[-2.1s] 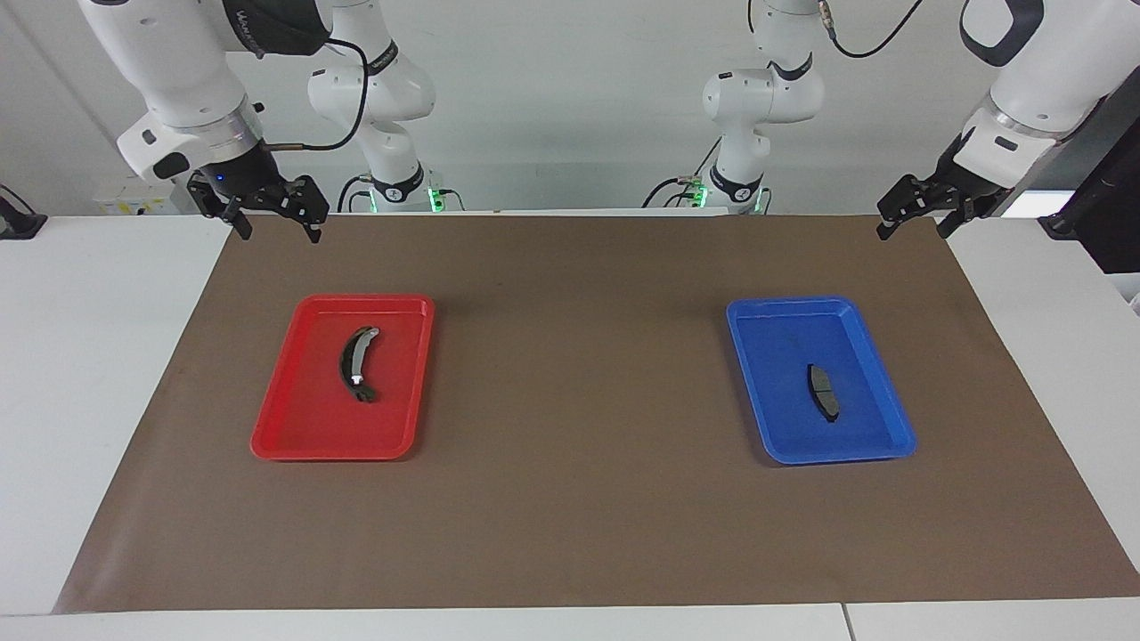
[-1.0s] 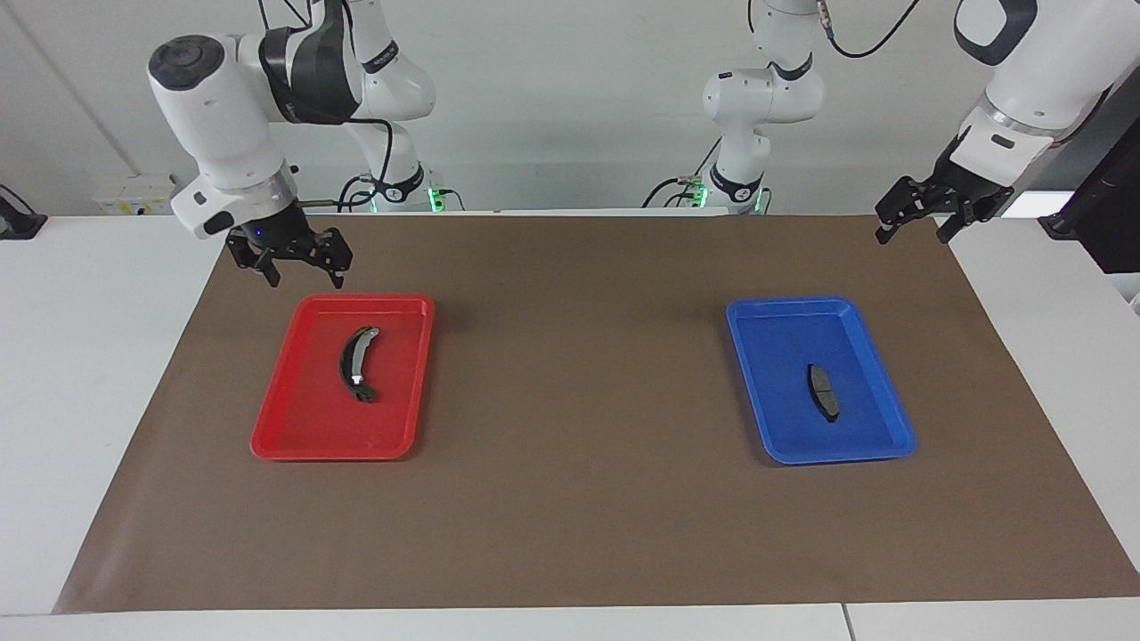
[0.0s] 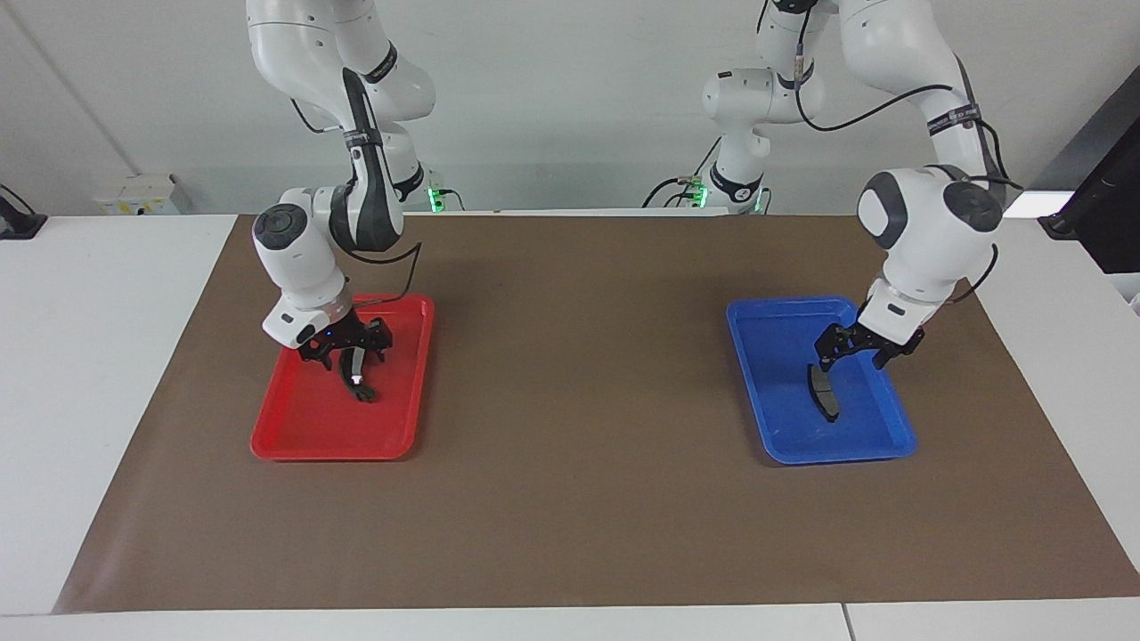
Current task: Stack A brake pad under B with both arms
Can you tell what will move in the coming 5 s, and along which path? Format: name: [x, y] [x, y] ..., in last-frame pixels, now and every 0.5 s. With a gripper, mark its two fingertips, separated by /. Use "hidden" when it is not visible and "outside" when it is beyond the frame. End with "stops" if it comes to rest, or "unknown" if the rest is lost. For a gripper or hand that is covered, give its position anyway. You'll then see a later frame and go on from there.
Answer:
curved black and silver brake shoe: [360, 363] [360, 363] [354, 360] [412, 360] [495, 368] [562, 379] [566, 378] [561, 379] [539, 386] stops
flat dark grey brake pad: [823, 392] [823, 392] [823, 392] [826, 381] [769, 369] [705, 372] [665, 375] [620, 382] [599, 381] [585, 381] [584, 381]
robot's left gripper: [831, 365]/[881, 362] [800, 389]/[845, 387] [806, 391]/[840, 388] [817, 380]/[837, 378] [752, 362]/[773, 362] [700, 368]/[721, 368] [648, 372]/[668, 372] [610, 380]/[630, 381] [592, 379]/[611, 381] [567, 369]/[607, 376] [639, 361]/[686, 366]
robot's right gripper: [331, 367]/[380, 360] [335, 367]/[372, 361] [337, 360]/[359, 358] [396, 353]/[419, 354] [482, 361]/[504, 363] [545, 373]/[567, 375] [548, 371]/[570, 373] [543, 373]/[566, 374] [521, 379]/[544, 380] stops

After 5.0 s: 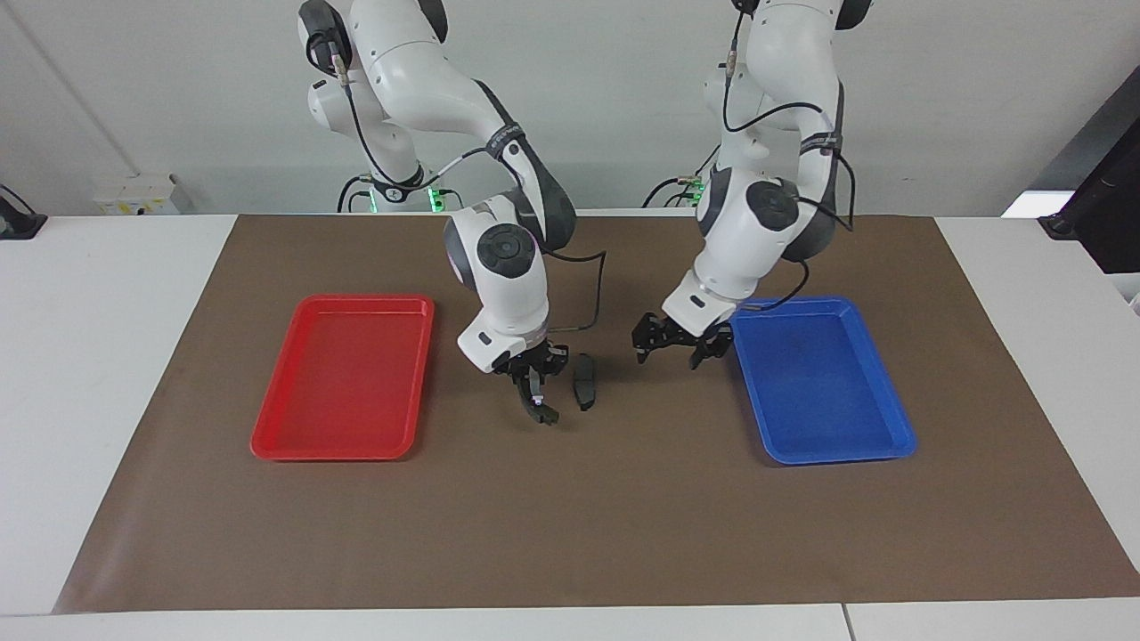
curved black and silver brake shoe: [536, 386] [570, 377] [574, 377] stops
robot's left gripper: [646, 360]/[693, 364] [768, 332]/[817, 335] [856, 280]/[912, 281] [869, 254]/[927, 254] stops
robot's right gripper: [518, 381]/[540, 381] [557, 368]/[579, 371] [556, 372]/[578, 374] [556, 372]/[578, 374] [560, 372]/[581, 374] [557, 373]/[591, 375] [538, 374]/[586, 378] [383, 335]/[439, 342] [267, 263]/[327, 270] [263, 258]/[325, 263] [260, 256]/[323, 262]

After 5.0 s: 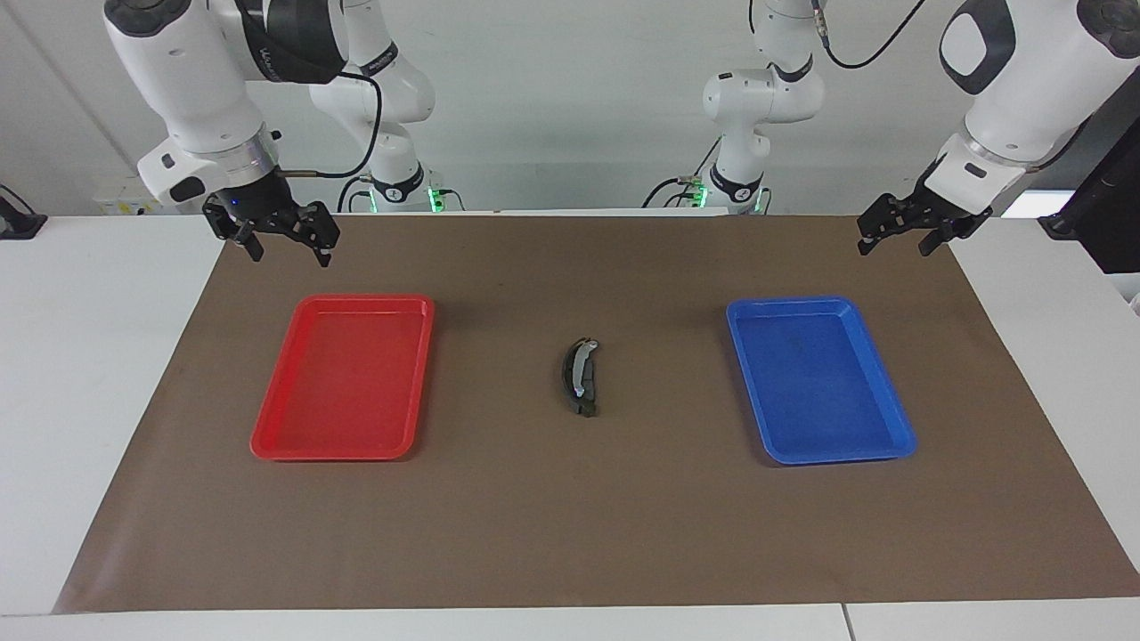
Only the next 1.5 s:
robot's right gripper: [260, 256]/[322, 262] [250, 249]/[313, 256] [244, 235]/[309, 241] [245, 227]/[311, 233]

